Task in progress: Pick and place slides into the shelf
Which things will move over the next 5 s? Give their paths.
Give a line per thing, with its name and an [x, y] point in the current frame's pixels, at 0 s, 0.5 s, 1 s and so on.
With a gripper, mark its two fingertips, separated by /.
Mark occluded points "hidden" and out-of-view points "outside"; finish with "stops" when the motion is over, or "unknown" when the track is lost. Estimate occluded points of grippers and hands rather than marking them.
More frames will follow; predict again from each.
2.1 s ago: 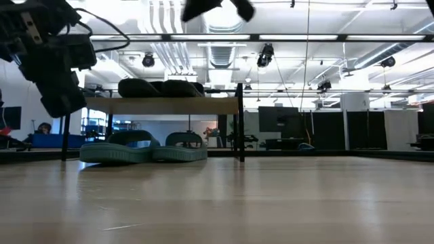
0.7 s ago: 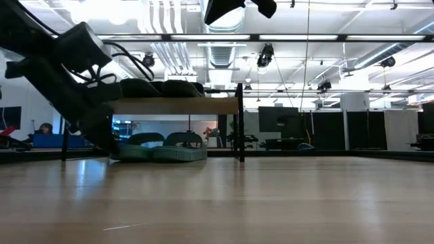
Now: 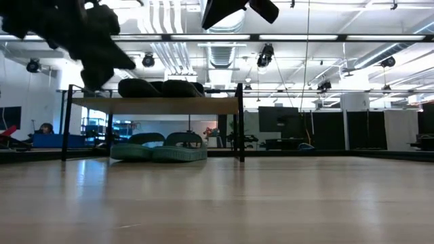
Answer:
robot's left gripper: [136, 67]/[136, 67] outside outside [105, 64]/[105, 64] [107, 91]/[107, 91] [109, 88]/[109, 88] [109, 89]/[109, 89] [109, 89]/[109, 89] [116, 79]/[116, 79] outside outside
robot's right gripper: [204, 28]/[204, 28] outside [242, 29]/[242, 29] [194, 106]/[194, 106] [172, 147]/[172, 147] [178, 148]/[178, 148] [177, 162]/[177, 162] [183, 160]/[183, 160] [156, 113]/[156, 113] [226, 12]/[226, 12] outside

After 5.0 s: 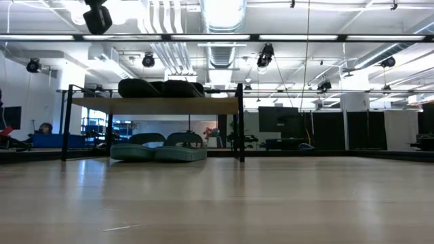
robot's left gripper: outside outside outside outside [97, 5]/[97, 5] [103, 27]/[103, 27] [107, 52]/[107, 52] [102, 67]/[102, 67] [105, 80]/[105, 80] [105, 90]/[105, 90] [107, 93]/[107, 93]
robot's right gripper: outside outside outside outside [331, 29]/[331, 29] [334, 58]/[334, 58] stops

